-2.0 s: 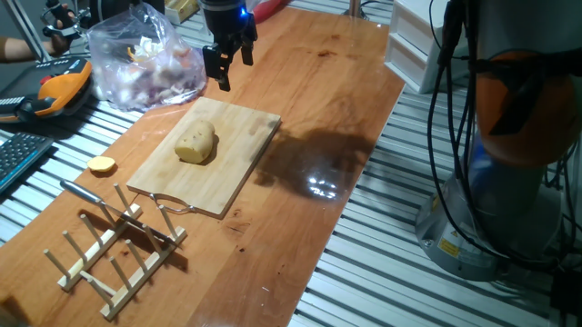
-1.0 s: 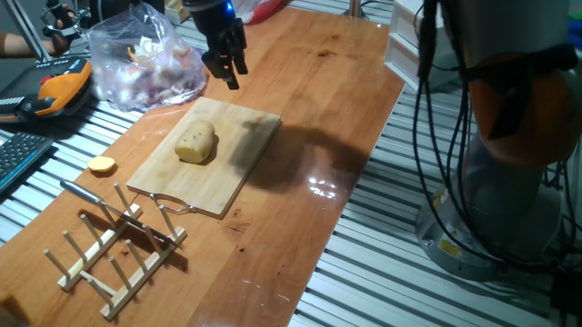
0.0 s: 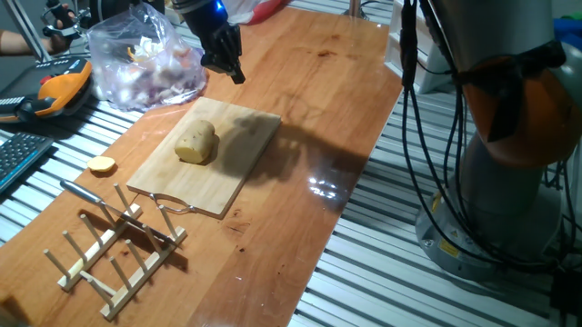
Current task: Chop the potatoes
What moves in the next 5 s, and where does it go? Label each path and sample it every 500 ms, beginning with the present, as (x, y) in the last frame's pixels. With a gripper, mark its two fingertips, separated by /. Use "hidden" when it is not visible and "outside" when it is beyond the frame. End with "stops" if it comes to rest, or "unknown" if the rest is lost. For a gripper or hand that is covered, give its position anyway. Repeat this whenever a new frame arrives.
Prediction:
gripper: (238, 81)/(238, 81) (238, 82)/(238, 82) (238, 81)/(238, 81) (238, 82)/(238, 82) (237, 82)/(237, 82) (237, 82)/(237, 82) (228, 82)/(228, 82) (214, 96)/(214, 96) (213, 132)/(213, 132) (196, 149)/(196, 149) (191, 149)/(191, 149)

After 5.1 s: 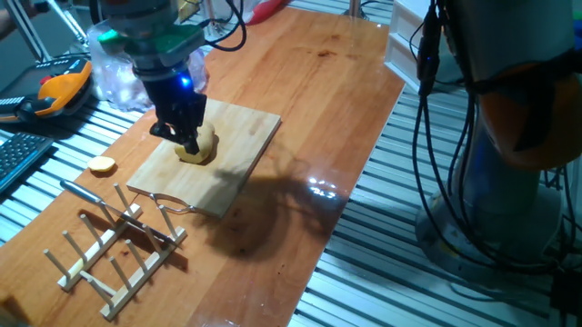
gripper: (191, 149)/(191, 149) (191, 149)/(191, 149) (189, 149)/(189, 149) (151, 157)/(151, 157) (126, 182)/(127, 181) (113, 207)/(124, 196) (112, 214)/(123, 203) (114, 218)/(124, 206) (120, 218)/(129, 206) (125, 213)/(128, 209) (126, 210)/(126, 209)

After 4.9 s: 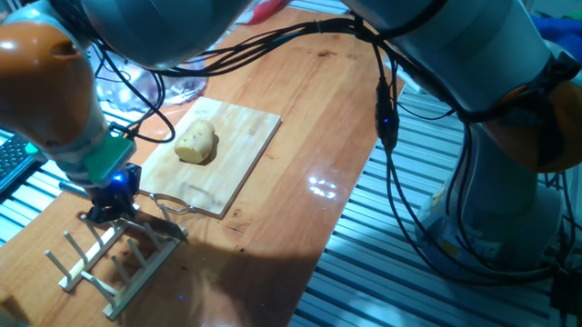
steel cleaver: (132, 216) (130, 211) (134, 199) (145, 173) (155, 151) (164, 140) (166, 139) (166, 137) (167, 131) (175, 114) (180, 108)
gripper: (125, 212)/(127, 210) (125, 209)/(126, 208) (126, 195)/(126, 194) (142, 166)/(142, 165) (146, 140)/(147, 139) (163, 135)/(163, 134) (162, 135)/(162, 134) (162, 135)/(163, 134) (163, 128)/(163, 127) (171, 111)/(171, 111) (176, 107)/(176, 106)

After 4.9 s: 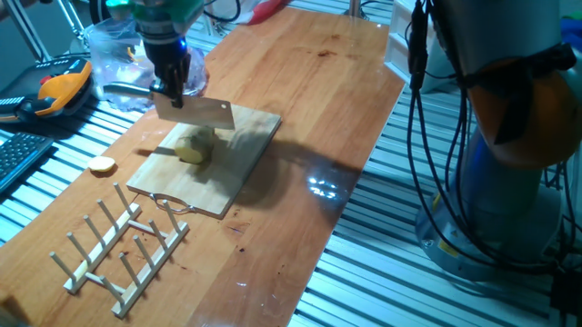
steel cleaver: (180, 106) (177, 115) (177, 122) (178, 125) (179, 126) (179, 127) (178, 129) (178, 133) (180, 137) (180, 141) (179, 144)
gripper: (176, 105)/(176, 105) (173, 116)/(174, 115) (173, 121)/(173, 121) (174, 123)/(174, 122) (174, 124)/(175, 123) (175, 124)/(175, 124) (174, 127)/(175, 127) (175, 130)/(175, 130) (175, 134)/(175, 134) (175, 140)/(175, 140) (174, 143)/(174, 143)

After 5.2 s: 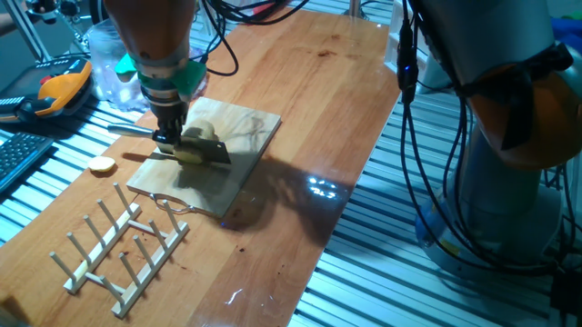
steel cleaver: (179, 145) (178, 145) (173, 142) (167, 143) (167, 141) (170, 144) (166, 143) (151, 147) (130, 166) (117, 199) (118, 208)
pale oval potato slice: (187, 155) (186, 164) (184, 174) stops
gripper: (174, 144)/(174, 144) (174, 146)/(174, 145) (165, 138)/(165, 138) (157, 140)/(158, 139) (159, 136)/(160, 135) (162, 138)/(163, 138) (162, 139)/(162, 138) (147, 141)/(148, 141) (121, 159)/(121, 158) (100, 191)/(101, 191) (105, 204)/(106, 203)

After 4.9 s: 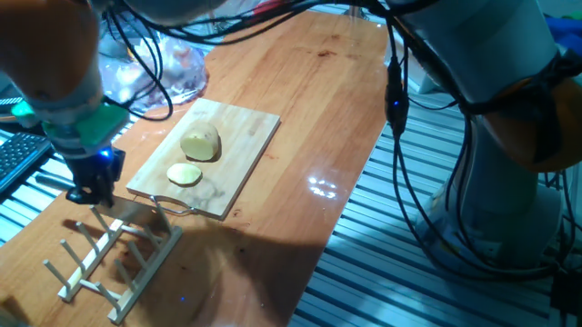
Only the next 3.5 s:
steel cleaver: (117, 207) (120, 211) (122, 214) (123, 218) (123, 219) (130, 215) stops
gripper: (103, 199)/(104, 198) (112, 205)/(112, 205) (112, 207)/(121, 197) (110, 209)/(127, 190) (115, 214)/(130, 195) (116, 213)/(131, 194) (116, 196)/(133, 178) (126, 155)/(132, 149)

